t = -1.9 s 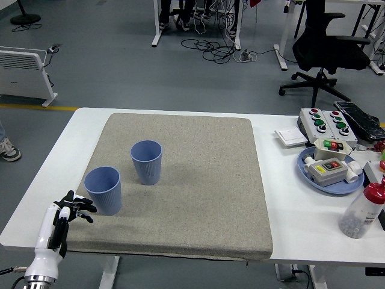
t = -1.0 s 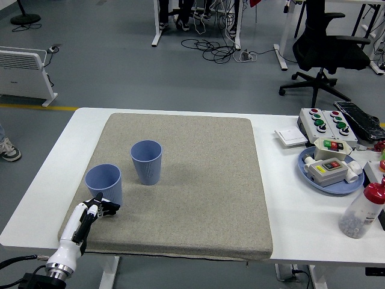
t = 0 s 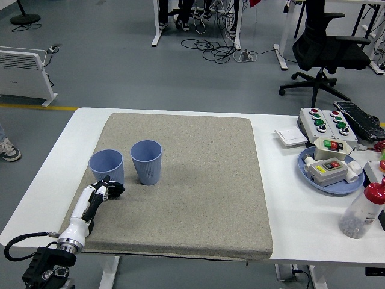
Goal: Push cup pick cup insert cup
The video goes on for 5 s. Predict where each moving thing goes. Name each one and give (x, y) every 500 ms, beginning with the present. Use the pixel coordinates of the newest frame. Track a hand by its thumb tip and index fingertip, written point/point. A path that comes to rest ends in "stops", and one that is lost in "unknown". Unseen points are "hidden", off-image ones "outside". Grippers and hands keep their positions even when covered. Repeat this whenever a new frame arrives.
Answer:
blue ribbed cup: (108, 172) (108, 165) (108, 160) (108, 156) (109, 153) (108, 149) (108, 146) stops
white and black robot hand: (108, 177)/(123, 185) (109, 168)/(123, 176) (110, 162)/(124, 169) (111, 158)/(124, 166) (111, 155)/(123, 163) (108, 150)/(120, 158) (104, 146)/(117, 155) (101, 143)/(114, 152) (82, 132)/(97, 141) (123, 108)/(126, 101) (172, 163)/(167, 122)

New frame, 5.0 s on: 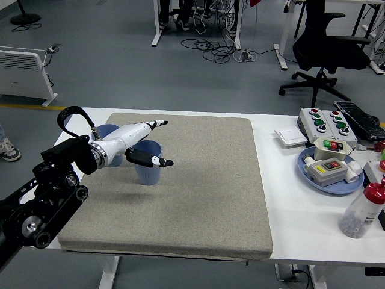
blue ribbed cup: (147, 162) (147, 162) (147, 162) (146, 162) (145, 159) (136, 135) (116, 108) (108, 109) (104, 112) (101, 116) (104, 131)
white and black robot hand: (172, 163)/(167, 122) (168, 168)/(166, 128) (156, 171)/(156, 134) (155, 168)/(156, 138) (154, 164)/(156, 137) (144, 141)/(148, 112) (126, 113)/(128, 85) (119, 112)/(118, 85) (114, 114)/(112, 88) (111, 118)/(108, 92) (112, 121)/(104, 90)

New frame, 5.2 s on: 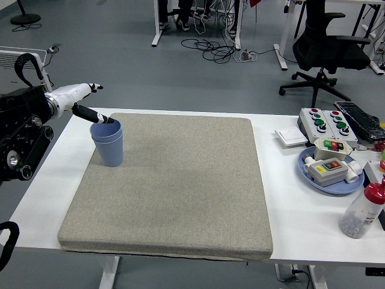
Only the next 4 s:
white and black robot hand: (112, 121)/(102, 87) (104, 96)/(88, 68) (65, 80)/(61, 71) (29, 119)/(47, 119) (29, 140)/(47, 137) (38, 143)/(51, 140) (39, 144)/(51, 142) (40, 145)/(51, 144) (37, 147)/(49, 145)

